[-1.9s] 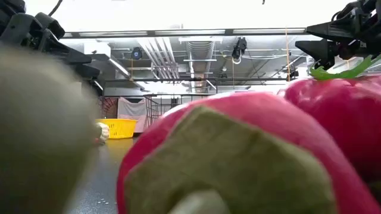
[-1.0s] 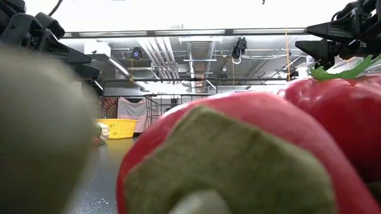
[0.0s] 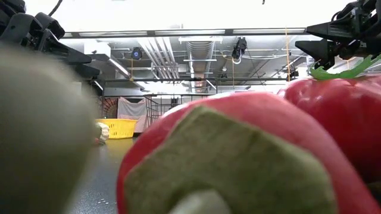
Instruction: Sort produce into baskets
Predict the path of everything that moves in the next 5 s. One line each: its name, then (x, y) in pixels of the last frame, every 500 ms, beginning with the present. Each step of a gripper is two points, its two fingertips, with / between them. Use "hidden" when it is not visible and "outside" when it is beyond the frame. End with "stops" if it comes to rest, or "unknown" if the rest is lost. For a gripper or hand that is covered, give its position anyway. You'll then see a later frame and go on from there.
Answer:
left gripper: (92, 59)/(100, 72) (92, 59)/(100, 72) (92, 59)/(100, 72) (93, 47)/(101, 63) (90, 17)/(102, 37) (86, 0)/(103, 20) (104, 24)/(109, 48) (107, 60)/(110, 62) (92, 92)/(102, 81) (74, 124)/(90, 117) (70, 131)/(90, 123)
right gripper: (305, 30)/(295, 43) (305, 30)/(295, 43) (305, 30)/(295, 43) (306, 27)/(295, 43) (309, 16)/(296, 36) (306, 2)/(294, 21) (284, 8)/(279, 24) (269, 22)/(268, 36) (267, 30)/(267, 43) (268, 33)/(268, 46) (268, 33)/(268, 46)

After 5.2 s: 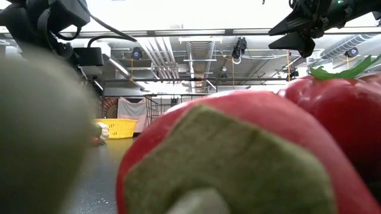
green lime: (90, 131) (90, 131) (90, 131) (95, 132) (96, 131) (97, 130) (111, 97) (120, 78) (127, 69) (139, 51) (151, 38)
left gripper: (68, 134)/(90, 126) (67, 137)/(89, 128) (70, 138)/(89, 130) (87, 137)/(96, 130) (89, 137)/(96, 130) (90, 134)/(96, 127) (109, 101)/(112, 94) (122, 81)/(121, 75) (130, 71)/(126, 65) (142, 53)/(138, 47) (154, 40)/(150, 35)

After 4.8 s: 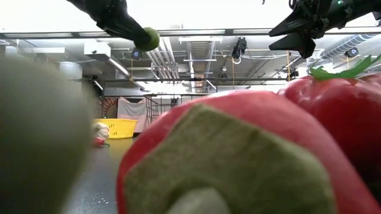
green lime: (147, 39) (157, 37) (171, 58) (180, 93) hidden hidden hidden hidden hidden hidden hidden
left gripper: (150, 41)/(146, 36) (160, 39)/(156, 34) (174, 62)/(169, 57) (183, 96)/(176, 93) (181, 117)/(175, 114) (183, 119)/(172, 116) (183, 111)/(174, 108) (170, 73)/(163, 75) (157, 34)/(152, 42) (150, 12)/(146, 23) (151, 14)/(148, 24)
right gripper: (268, 33)/(268, 47) (268, 33)/(268, 47) (268, 33)/(268, 47) (268, 33)/(268, 47) (270, 37)/(270, 50) (270, 37)/(270, 50) (270, 37)/(270, 50) (263, 40)/(263, 52) (256, 42)/(255, 54) (252, 56)/(252, 62) (251, 87)/(254, 81)

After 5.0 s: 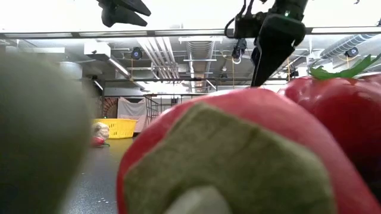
green bell pepper: hidden hidden hidden hidden hidden (240, 74) (247, 96) hidden hidden hidden hidden
right gripper: (251, 87)/(254, 81) (251, 101)/(252, 92) (248, 116)/(249, 104) (244, 123)/(246, 113) (246, 109)/(247, 102) (243, 71)/(246, 66) (248, 86)/(251, 80) (249, 102)/(250, 95) (249, 104)/(250, 94) (254, 77)/(252, 58) (264, 92)/(261, 77)

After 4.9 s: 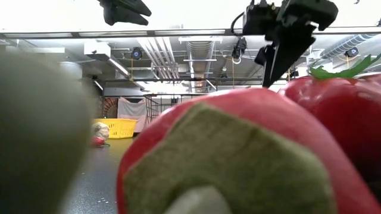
green bell pepper: hidden hidden hidden (255, 95) (258, 87) (265, 79) (273, 79) hidden hidden hidden hidden
left gripper: (152, 14)/(148, 24) (152, 14)/(148, 24) (152, 14)/(148, 24) (152, 14)/(148, 24) (152, 13)/(149, 23) (153, 10)/(150, 21) (155, 8)/(151, 18) (155, 8)/(151, 18) (155, 8)/(151, 18) (155, 9)/(151, 19) (148, 22)/(144, 27)
right gripper: (264, 90)/(261, 75) (263, 101)/(260, 87) (263, 103)/(261, 95) (263, 91)/(262, 86) (265, 76)/(264, 71) (272, 68)/(271, 65) (283, 81)/(281, 78) (283, 105)/(280, 101) (274, 116)/(270, 112) (273, 113)/(268, 108) (273, 92)/(269, 90)

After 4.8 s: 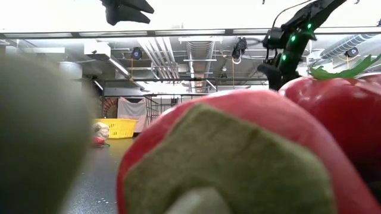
red chili pepper: (96, 142) (96, 142) (96, 142) (96, 142) (96, 142) (96, 140) (96, 139) (102, 118) (113, 75) (103, 92) hidden
left gripper: (154, 11)/(150, 22) (138, 37)/(135, 36) (123, 63)/(121, 49) (102, 98)/(105, 83) (91, 124)/(98, 111) (90, 131)/(97, 121) (89, 138)/(95, 130) (96, 121)/(101, 116) (111, 78)/(114, 73) (102, 99)/(105, 95) (102, 118)/(107, 115)
right gripper: (276, 105)/(270, 100) (268, 73)/(267, 74) (261, 41)/(263, 49) (266, 40)/(266, 49) (267, 45)/(266, 56) (266, 46)/(265, 56) (266, 46)/(265, 57) (265, 46)/(263, 57) (258, 41)/(257, 52) (255, 38)/(254, 49) (255, 38)/(254, 49)

